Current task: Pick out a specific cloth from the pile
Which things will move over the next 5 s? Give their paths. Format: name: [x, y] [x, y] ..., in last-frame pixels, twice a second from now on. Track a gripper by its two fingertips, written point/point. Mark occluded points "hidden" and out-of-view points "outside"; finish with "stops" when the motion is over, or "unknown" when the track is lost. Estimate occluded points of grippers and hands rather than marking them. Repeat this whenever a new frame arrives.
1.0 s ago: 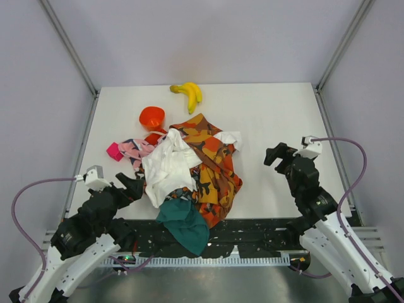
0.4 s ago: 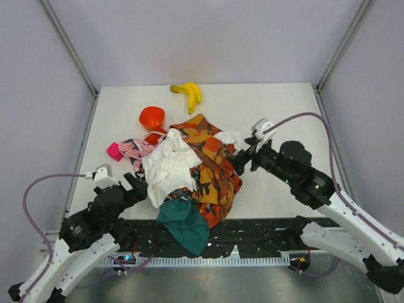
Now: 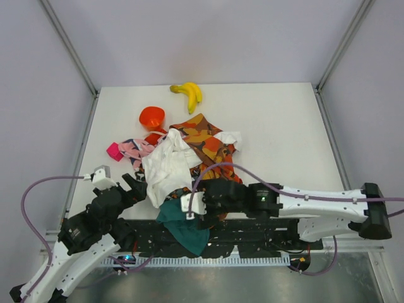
plain orange cloth: [170, 159] [170, 159] [171, 159] [172, 158] [172, 160] [172, 160] [173, 159] [145, 141] [102, 86] [122, 86] [98, 76]
teal cloth: [185, 224] [185, 224] [187, 221] [189, 199] [195, 146] [199, 148] [209, 153] [193, 176] [177, 178] stops
white cloth: [172, 165] [172, 165] [172, 159] [186, 146] [234, 123] [248, 127] [252, 129] [244, 136] [240, 143] stops
orange-brown camouflage cloth: [212, 169] [212, 169] [213, 166] [217, 165] [221, 182] [222, 184] [222, 186] [222, 185] [214, 188] stops
pink patterned cloth: [137, 151] [137, 151] [138, 147] [148, 136] [181, 108] [190, 108] [196, 115] [181, 133] [174, 134] stops
black, orange and white patterned cloth: [177, 186] [177, 186] [174, 179] [175, 160] [200, 106] [210, 106] [221, 116] [210, 143] [199, 150] [196, 150] [198, 155]
left gripper: [124, 175]/[146, 184] [123, 177]/[144, 186] [119, 178]/[141, 185] [119, 178]/[142, 184] [135, 171]/[153, 183] [169, 155]/[177, 176] [169, 163]/[171, 172] [129, 126]/[133, 131] [92, 60]/[97, 64] [99, 35]/[102, 39] [80, 28]/[84, 31]
right gripper: [198, 215]/[201, 228] [171, 199]/[184, 192] [179, 213]/[184, 210] [184, 189]/[189, 187] [210, 144]/[214, 140] [218, 145]/[222, 141] [230, 157]/[234, 153] [208, 181]/[212, 177] [191, 189]/[193, 185] [198, 197]/[205, 204] [216, 198]/[223, 206]

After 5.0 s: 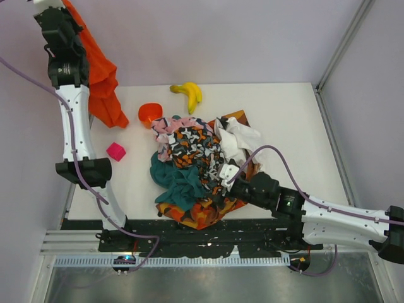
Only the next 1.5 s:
plain orange cloth: [97, 74] [114, 92] [123, 107] [117, 107]
left gripper: [79, 27]/[82, 30] [98, 40]/[101, 44] [101, 44]/[115, 65] [88, 47]/[112, 74]
right gripper: [215, 198]/[222, 206] [220, 193]/[227, 202] [228, 186]/[237, 199] [254, 152]/[254, 170]

